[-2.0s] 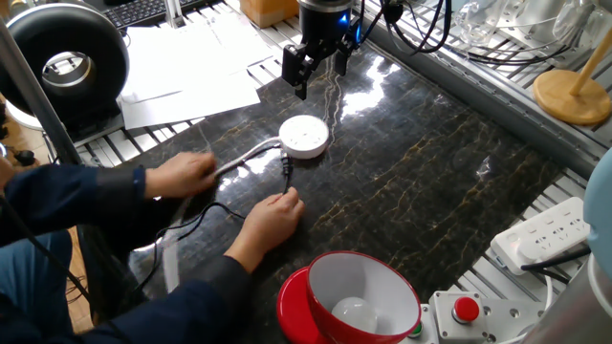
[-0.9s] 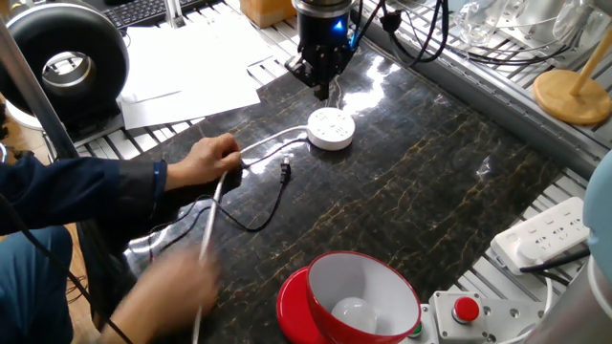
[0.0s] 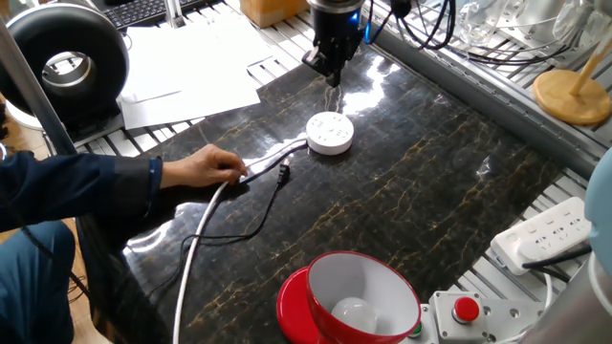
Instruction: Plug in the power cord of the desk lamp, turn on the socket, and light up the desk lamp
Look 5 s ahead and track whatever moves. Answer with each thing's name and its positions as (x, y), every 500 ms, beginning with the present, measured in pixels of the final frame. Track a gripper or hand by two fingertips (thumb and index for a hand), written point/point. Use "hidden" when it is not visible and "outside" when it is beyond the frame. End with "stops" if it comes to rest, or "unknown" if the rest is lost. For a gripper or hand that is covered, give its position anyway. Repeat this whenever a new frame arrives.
black lamp plug: (284, 172) (284, 173) (283, 172) (283, 172) (293, 165) (302, 199) (297, 207) (226, 167) (216, 143) (200, 140) (208, 153)
hand on the left: (237, 176)/(246, 172) (235, 153)/(243, 145) (228, 117)/(238, 130) (229, 137)/(239, 118) (234, 141)/(242, 128) (237, 150)/(244, 137) (234, 152)/(241, 141) (223, 165)/(230, 158) (222, 158)/(229, 148) (208, 123)/(220, 134) (217, 130)/(227, 140)
hand on the right: outside outside (253, 271)/(259, 277) (229, 214)/(242, 220) (222, 177)/(239, 184) (297, 194)/(311, 201) (299, 170)/(311, 170) (247, 175)/(259, 172) (228, 172)/(237, 172) (209, 179)/(220, 180) (194, 169)/(209, 169)
gripper: (334, 83)/(334, 83) (337, 75)/(338, 75) (326, 83)/(326, 83) (331, 93)/(332, 93) (348, 89)/(348, 88) (340, 89)/(341, 88) (309, 100)/(310, 99) (292, 104)/(293, 104) (284, 110)/(285, 110) (278, 114)/(279, 114) (274, 117)/(275, 117)

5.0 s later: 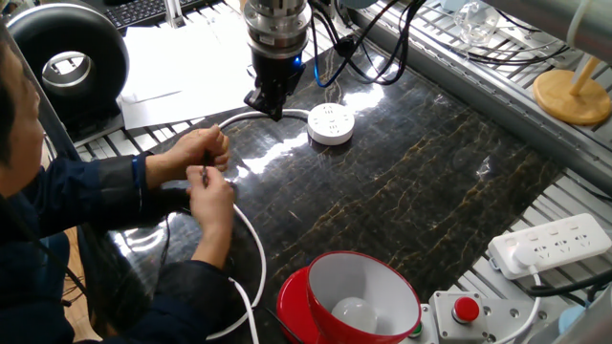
black lamp plug: (208, 153) (212, 163) (220, 173) (246, 167) (271, 155) (290, 154) (308, 143) (292, 132) (284, 137) (284, 128) (285, 125)
hand on the left: (217, 130)/(227, 140) (220, 144)/(230, 153) (230, 161)/(238, 166) (242, 154)/(247, 154) (234, 149)/(240, 160) (234, 151)/(237, 160) (234, 153)/(237, 161) (235, 155)/(238, 161) stops
hand on the right: (194, 169)/(209, 169) (219, 174)/(232, 172) (241, 177)/(250, 175) (260, 176)/(272, 173) (271, 160)/(279, 158) (290, 160)/(300, 157) (308, 146)/(317, 143) (310, 147)/(317, 142) (307, 142)/(315, 140) (314, 122)/(322, 121) (313, 117)/(322, 115)
gripper: (274, 117)/(275, 117) (279, 114)/(280, 113) (281, 120)/(282, 119) (263, 136)/(282, 118) (255, 138)/(280, 115) (257, 135)/(276, 121) (265, 143)/(291, 117) (270, 141)/(291, 121) (275, 139)/(294, 120) (273, 139)/(291, 123) (272, 138)/(287, 125)

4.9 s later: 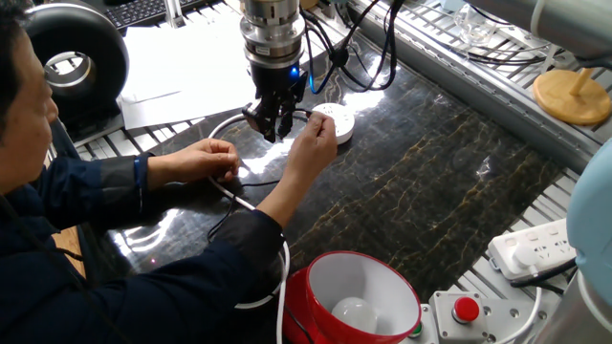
black lamp plug: (285, 125) (283, 124) (282, 124) (280, 125) (290, 117) (298, 109) (295, 105) (289, 102) (288, 98) (308, 91) (318, 92)
hand on the left: (236, 158)/(239, 163) (236, 158)/(239, 163) (236, 158)/(239, 163) (236, 157)/(238, 163) (233, 153)/(236, 161) (232, 152)/(234, 161) (231, 159)/(234, 162) (231, 168)/(233, 164) (230, 175)/(232, 166) (231, 175)/(232, 166) (232, 166)/(232, 155)
hand on the right: (314, 118)/(322, 115) (311, 117)/(320, 115) (308, 116)/(317, 114) (298, 125)/(314, 124) (273, 178)/(292, 175) (253, 189)/(273, 184) (255, 192)/(274, 188) (263, 196)/(280, 194) (268, 199)/(285, 199) (275, 201)/(290, 209) (273, 203)/(290, 212)
gripper: (272, 139)/(289, 124) (273, 137)/(287, 125) (275, 135)/(285, 127) (278, 133)/(278, 132) (287, 127)/(288, 127) (303, 110)/(303, 110) (298, 115)/(298, 114) (273, 119)/(274, 119) (281, 107)/(282, 107) (307, 97)/(307, 97) (316, 98)/(316, 98)

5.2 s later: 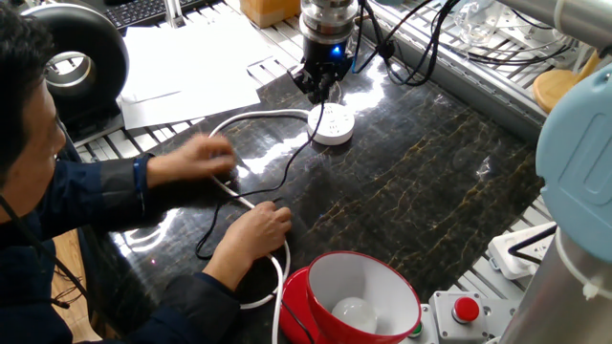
black lamp plug: (321, 93) (327, 98) (332, 101) (338, 101) (336, 100) (332, 98) (322, 104) (322, 105) (325, 103) stops
hand on the left: (232, 161)/(232, 149) (221, 142)/(229, 134) (218, 151)/(228, 140) (218, 150)/(227, 137) (219, 150)/(227, 137) (217, 152)/(228, 144) (216, 154)/(227, 147) (219, 147)/(230, 140) (221, 145)/(232, 139) stops
hand on the right: (272, 204)/(289, 211) (277, 210)/(295, 218) (285, 214)/(303, 224) (287, 215)/(305, 225) (287, 213)/(304, 224) (287, 213)/(303, 224) (287, 213)/(303, 224) (282, 212)/(299, 224) stops
gripper: (317, 98)/(318, 98) (327, 103)/(327, 103) (330, 108)/(330, 108) (338, 107)/(338, 107) (336, 106)/(337, 105) (336, 101)/(336, 100) (319, 108)/(319, 108) (318, 112)/(318, 111) (323, 106)/(322, 106) (326, 111)/(326, 110) (330, 107)/(329, 106)

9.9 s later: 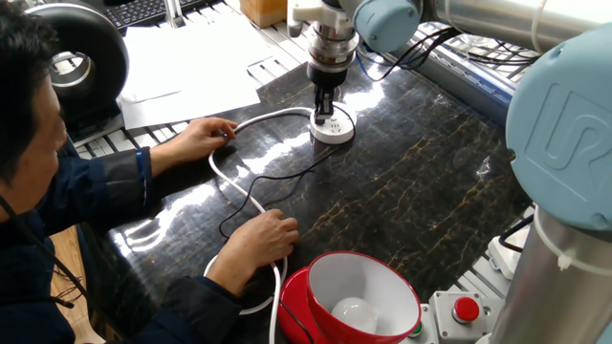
hand on the left: (226, 140)/(235, 132) (227, 140)/(235, 131) (220, 143)/(226, 131) (214, 139)/(217, 128) (208, 134)/(211, 124) (219, 135)/(220, 125) (231, 141)/(230, 132) stops
gripper: (320, 119)/(320, 116) (325, 116)/(324, 92) (330, 93)/(329, 75) (339, 70)/(339, 69) (331, 90)/(331, 89) (336, 96)/(336, 96) (338, 104)/(338, 104) (337, 111)/(338, 111) (338, 114)/(338, 113) (341, 112)/(341, 112) (342, 105)/(342, 105)

